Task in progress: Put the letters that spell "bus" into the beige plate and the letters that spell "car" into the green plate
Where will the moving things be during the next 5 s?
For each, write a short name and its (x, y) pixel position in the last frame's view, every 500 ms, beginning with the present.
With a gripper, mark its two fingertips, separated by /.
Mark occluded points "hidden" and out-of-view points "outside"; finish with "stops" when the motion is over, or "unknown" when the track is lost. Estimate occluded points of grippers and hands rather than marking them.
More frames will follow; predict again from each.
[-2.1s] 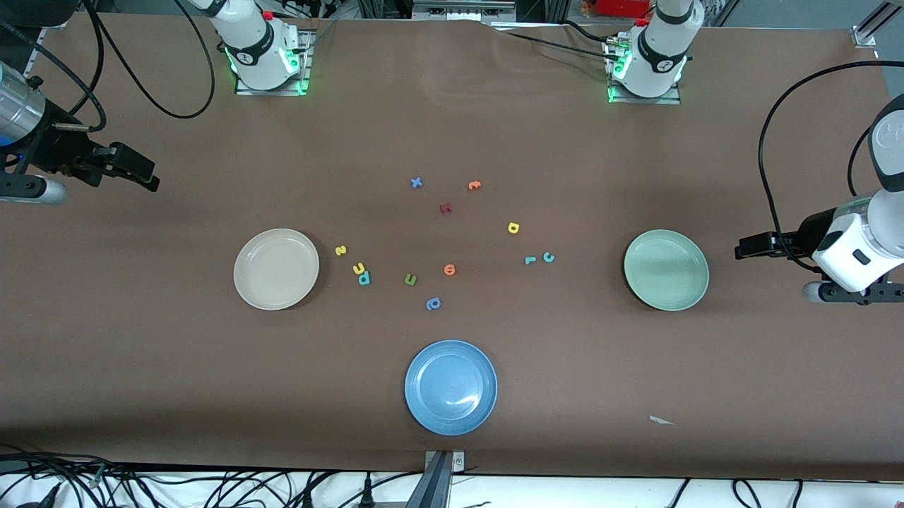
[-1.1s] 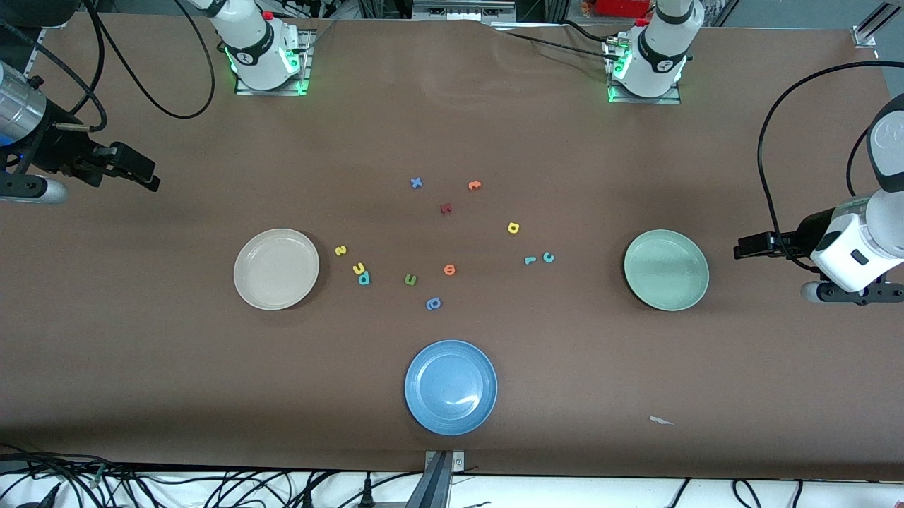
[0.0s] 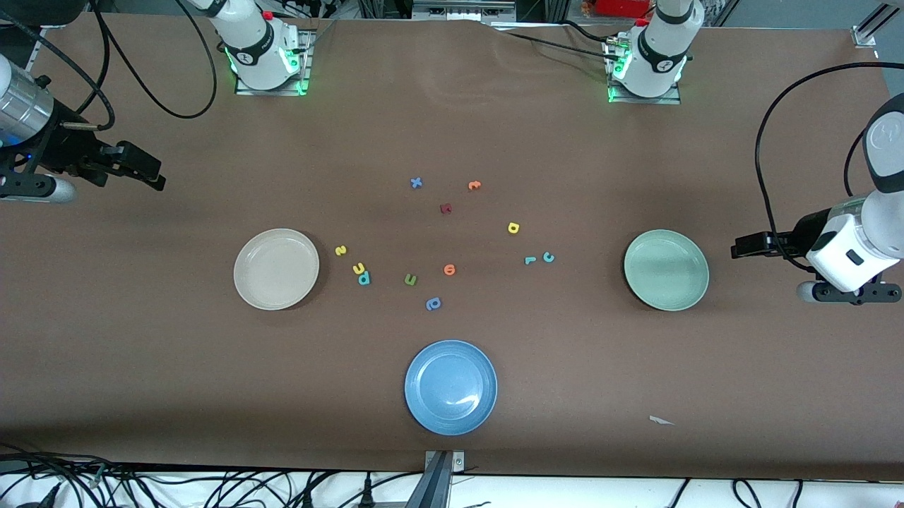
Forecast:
robot's left gripper: (734, 252)/(782, 253) (735, 252)/(782, 253) (738, 252)/(786, 253) (736, 252)/(784, 253) (737, 252)/(785, 253) (728, 252)/(776, 253) (633, 247)/(679, 242) (555, 241)/(594, 232) (510, 228)/(545, 218) (502, 228)/(533, 219) (501, 235)/(528, 226)
robot's right gripper: (108, 182)/(161, 186) (108, 182)/(161, 186) (161, 190)/(213, 188) (269, 237)/(315, 234) (316, 249)/(353, 260) (325, 244)/(348, 267) (332, 239)/(348, 263) (334, 239)/(347, 258) (335, 241)/(346, 257) (336, 242)/(346, 256) (339, 247)/(344, 254)

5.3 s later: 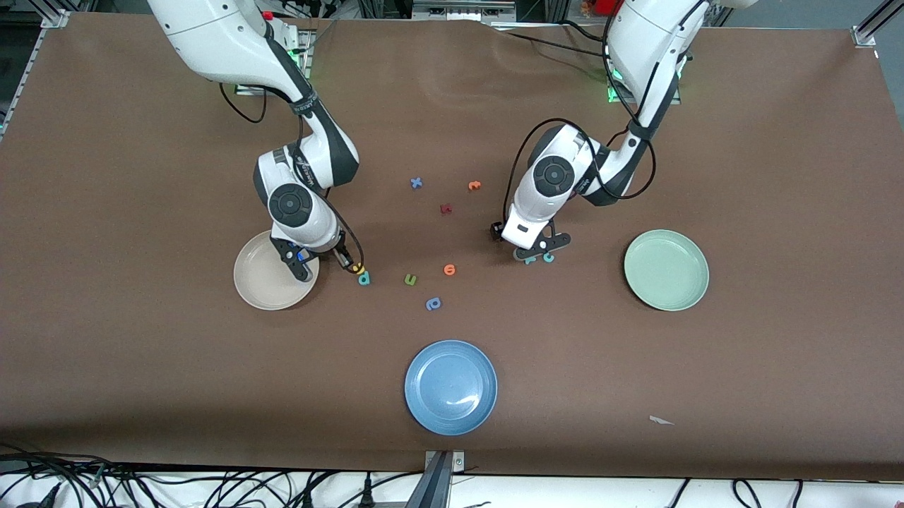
robot's left gripper: (500, 237)/(527, 228) (502, 235)/(527, 227) (502, 228)/(526, 221) (506, 228)/(517, 225) (514, 232)/(526, 228) (591, 242)/(605, 238) (702, 249)/(716, 249) (694, 264)/(706, 264) (686, 268)/(711, 268) (637, 272)/(677, 266) (558, 265)/(593, 254)
robot's right gripper: (339, 248)/(343, 255) (292, 259)/(298, 266) (252, 263)/(260, 268) (259, 260)/(282, 276) (290, 264)/(326, 279) (302, 266)/(341, 270) (335, 270)/(356, 268) (357, 276)/(378, 273) (354, 279)/(373, 276) (353, 282)/(371, 279) (354, 287)/(365, 285)

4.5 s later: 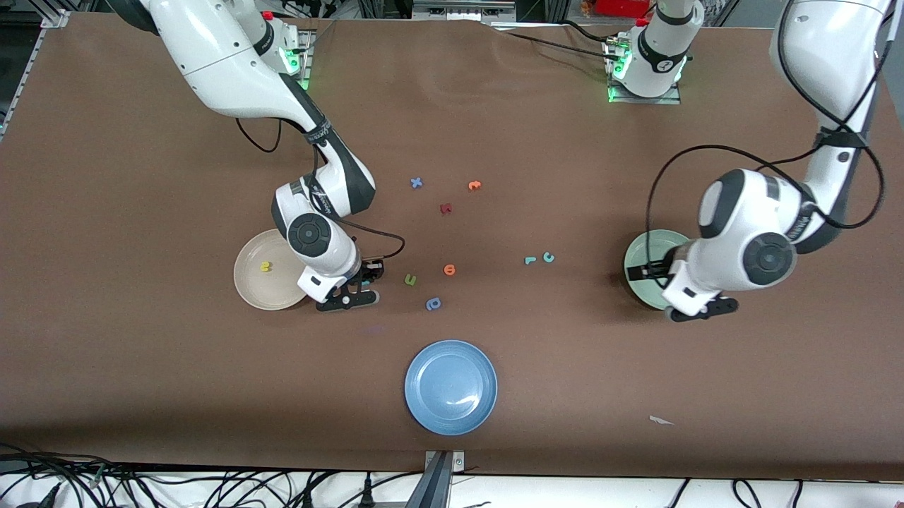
teal letter b: (363, 278) hidden hidden hidden hidden hidden (266, 253) (266, 253) (266, 253) hidden hidden
yellow letter u: hidden hidden (359, 268) (359, 268) (359, 268) (359, 268) (359, 268) (359, 268) (359, 268) (319, 272) (295, 274)
robot's left gripper: (634, 272)/(673, 265) (556, 265)/(590, 254) (548, 267)/(575, 259) (539, 259)/(562, 252) (539, 258)/(559, 252) (538, 259)/(556, 254) (541, 259)/(551, 256) (567, 268)/(578, 264) (645, 266)/(656, 264) (674, 263)/(687, 262) (657, 271)/(691, 266)
robot's right gripper: (353, 282)/(371, 279) (352, 288)/(363, 286) (270, 292)/(282, 290) (256, 258)/(267, 256) (251, 267)/(281, 263) (296, 278)/(332, 272) (346, 271)/(369, 263) (352, 267)/(372, 260) (356, 266)/(365, 263) (323, 270)/(333, 267) (255, 269)/(265, 267)

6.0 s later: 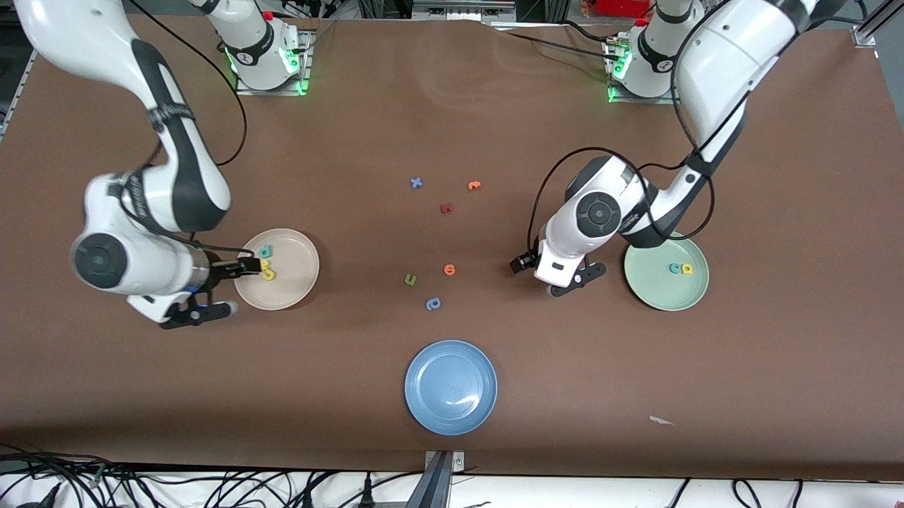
robot's left gripper: (520, 266)/(551, 251) (517, 271)/(545, 256) (518, 268)/(540, 257) (519, 267)/(540, 258) (522, 267)/(534, 261) (525, 268)/(535, 264) (574, 288)/(584, 282) (650, 277)/(662, 274) (654, 273)/(678, 269) (698, 271)/(743, 262) (727, 260)/(778, 252)
robot's right gripper: (215, 279)/(256, 270) (115, 254)/(168, 250) (43, 241)/(97, 243) (52, 173)/(108, 174) (64, 171)/(118, 172) (64, 171)/(118, 172) (85, 177)/(140, 174) (93, 179)/(148, 175) (100, 181)/(154, 177) (97, 184)/(151, 180) (94, 184)/(148, 181)

